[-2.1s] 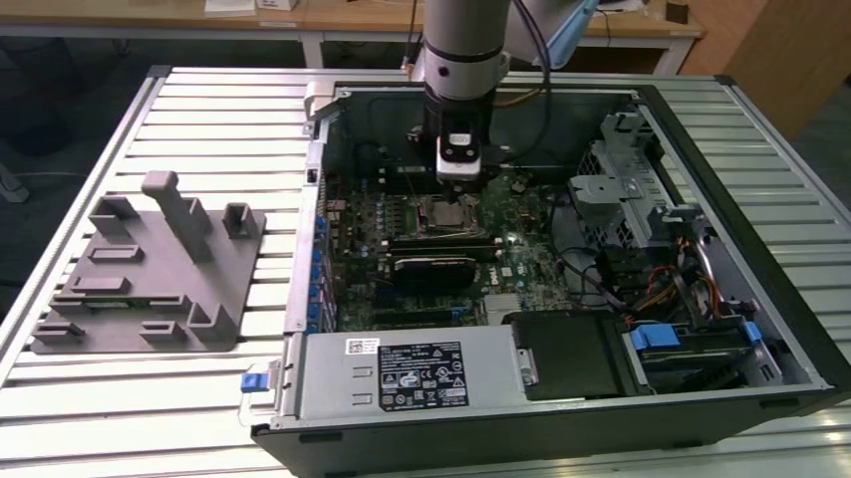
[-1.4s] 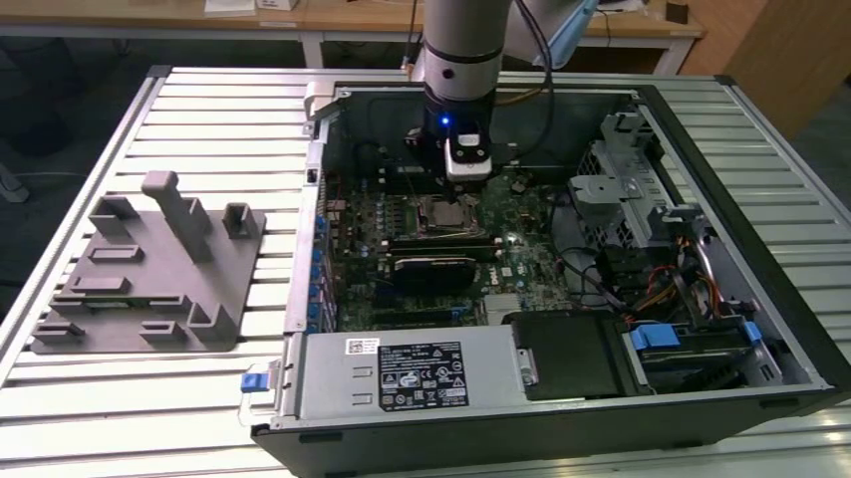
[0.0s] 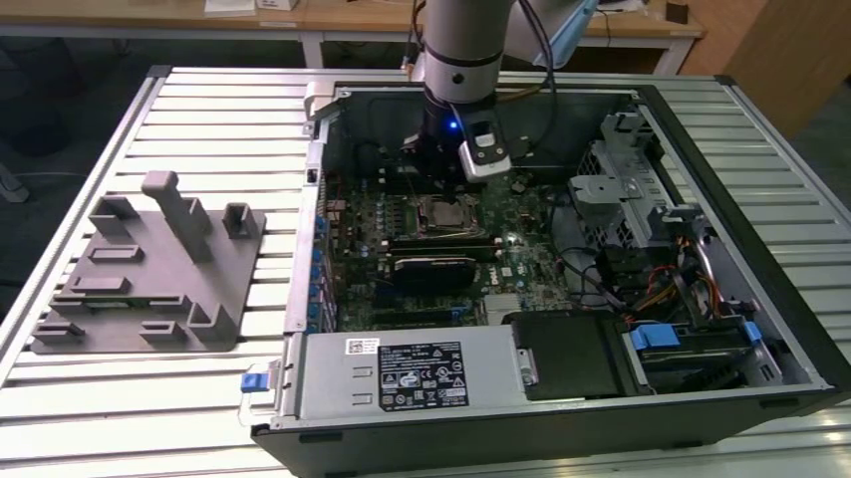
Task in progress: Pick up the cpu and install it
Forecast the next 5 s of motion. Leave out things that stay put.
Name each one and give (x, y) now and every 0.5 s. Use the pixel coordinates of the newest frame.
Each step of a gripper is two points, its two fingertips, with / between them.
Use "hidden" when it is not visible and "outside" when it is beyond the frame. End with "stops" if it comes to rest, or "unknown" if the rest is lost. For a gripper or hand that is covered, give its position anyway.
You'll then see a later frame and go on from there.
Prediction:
gripper: (448, 198)/(448, 198) (447, 199)/(447, 199) (446, 202)/(446, 202) (444, 204)/(444, 204) (442, 205)/(442, 205) (440, 206)/(440, 206) (436, 207)/(435, 207) (432, 208)/(432, 208) stops

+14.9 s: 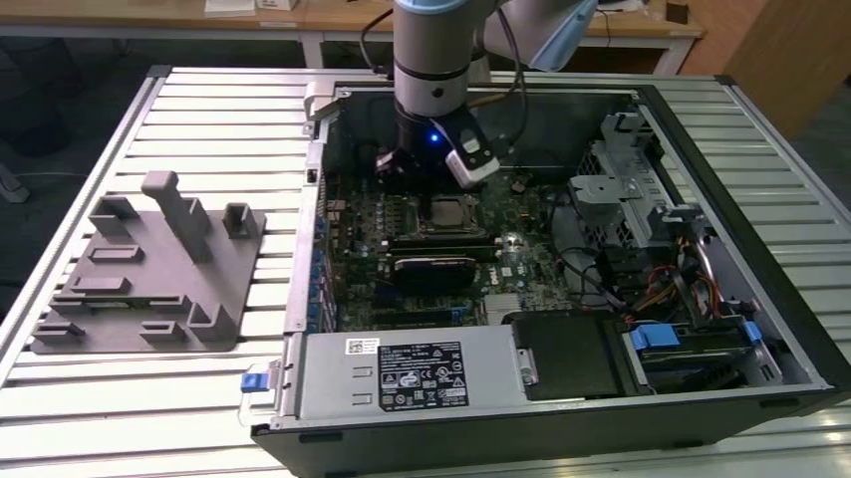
gripper: (423, 210)/(423, 210) (424, 207)/(423, 207) (424, 203)/(423, 203) (424, 199)/(424, 199) (424, 198)/(424, 198) (429, 198)/(428, 198) (439, 198)/(438, 198) (449, 198)/(448, 198) stops

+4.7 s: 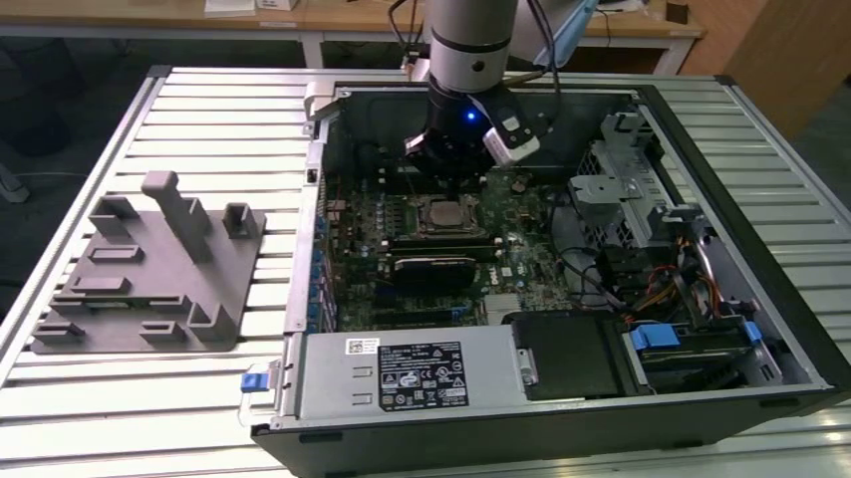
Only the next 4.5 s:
gripper: (451, 197)/(450, 197) (451, 196)/(450, 196) (451, 196)/(450, 196) (450, 196)/(450, 196) (446, 196)/(445, 196) (440, 196)/(440, 196) (435, 196)/(434, 196) (430, 196)/(429, 196) (423, 196)/(423, 196) (417, 196)/(417, 196)

